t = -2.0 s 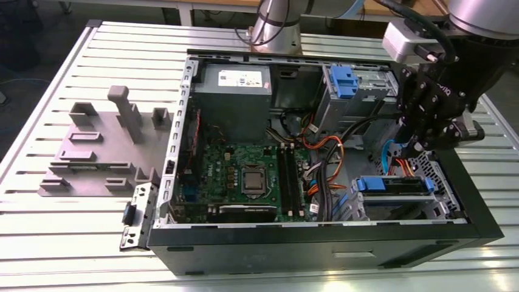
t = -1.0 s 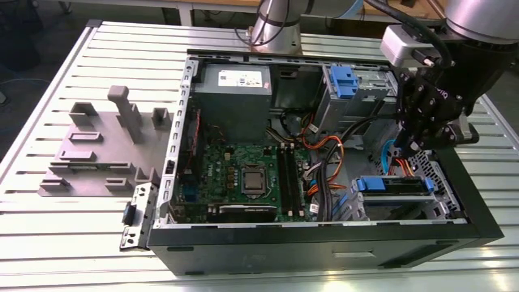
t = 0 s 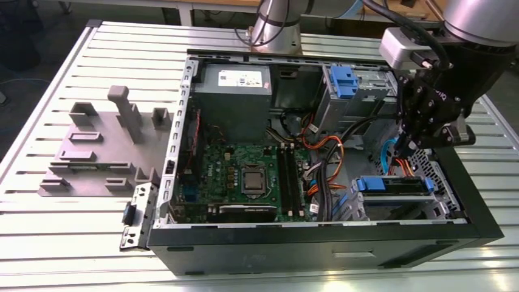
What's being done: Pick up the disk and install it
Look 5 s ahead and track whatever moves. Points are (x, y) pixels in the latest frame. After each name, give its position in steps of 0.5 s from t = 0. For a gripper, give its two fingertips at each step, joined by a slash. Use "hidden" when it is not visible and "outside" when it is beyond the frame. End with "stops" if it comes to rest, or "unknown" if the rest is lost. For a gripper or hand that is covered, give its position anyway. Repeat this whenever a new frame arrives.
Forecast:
gripper: (402, 150)/(404, 153) (401, 151)/(404, 155) (401, 152)/(403, 156) (399, 153)/(401, 156) (397, 153)/(399, 157) (398, 158)/(399, 162) (398, 163)/(399, 166) (397, 164)/(399, 168) stops

